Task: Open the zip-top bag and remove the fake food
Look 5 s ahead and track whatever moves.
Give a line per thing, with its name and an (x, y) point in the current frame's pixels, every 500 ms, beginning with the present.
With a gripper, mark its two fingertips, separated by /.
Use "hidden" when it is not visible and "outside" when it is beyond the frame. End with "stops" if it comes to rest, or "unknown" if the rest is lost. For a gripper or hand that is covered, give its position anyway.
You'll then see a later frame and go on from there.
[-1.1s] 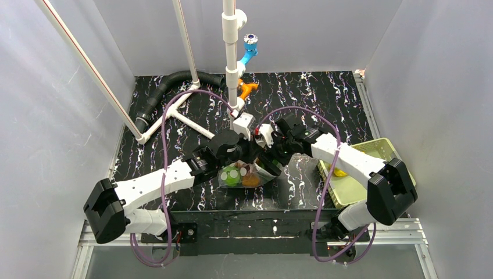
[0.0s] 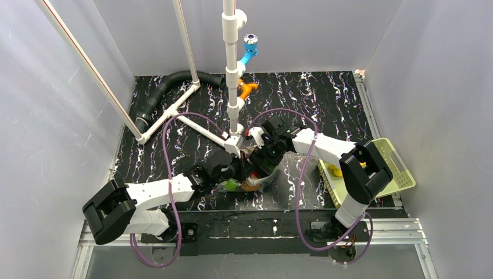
dark green fake avocado: (264, 169) (263, 171) (262, 173) (260, 176) (261, 176) (261, 178) (260, 181) (260, 181) (259, 182) (259, 180) (265, 174)
robot's left gripper: (255, 168)/(256, 168) (252, 171)/(253, 171) (252, 172)/(252, 172) (249, 174)/(250, 175) (250, 175)/(251, 176) (250, 176)/(251, 176) (251, 176)/(251, 176) (247, 175)/(248, 175) stops
robot's right gripper: (261, 175)/(271, 161) (261, 167)/(263, 164) (260, 178)/(267, 166) (264, 180)/(262, 160) (266, 180)/(258, 165) (266, 179)/(257, 164) (265, 180)/(255, 165) (267, 185)/(254, 169) (265, 185)/(255, 173) (264, 185)/(256, 171) (266, 182)/(259, 166)

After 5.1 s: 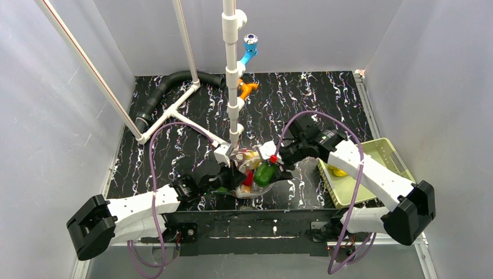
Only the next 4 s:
dark green fake avocado: (266, 173) (278, 166) (292, 160) (304, 152) (312, 147) (315, 146) (320, 145) (333, 146) (349, 149)
robot's right gripper: (269, 180)/(262, 163) (279, 173)/(276, 156) (293, 167)/(294, 151) (303, 157)/(309, 144) (310, 151)/(319, 140) (313, 151)/(323, 141) (317, 148)/(328, 139) (335, 152)/(349, 146) (356, 163)/(372, 159)

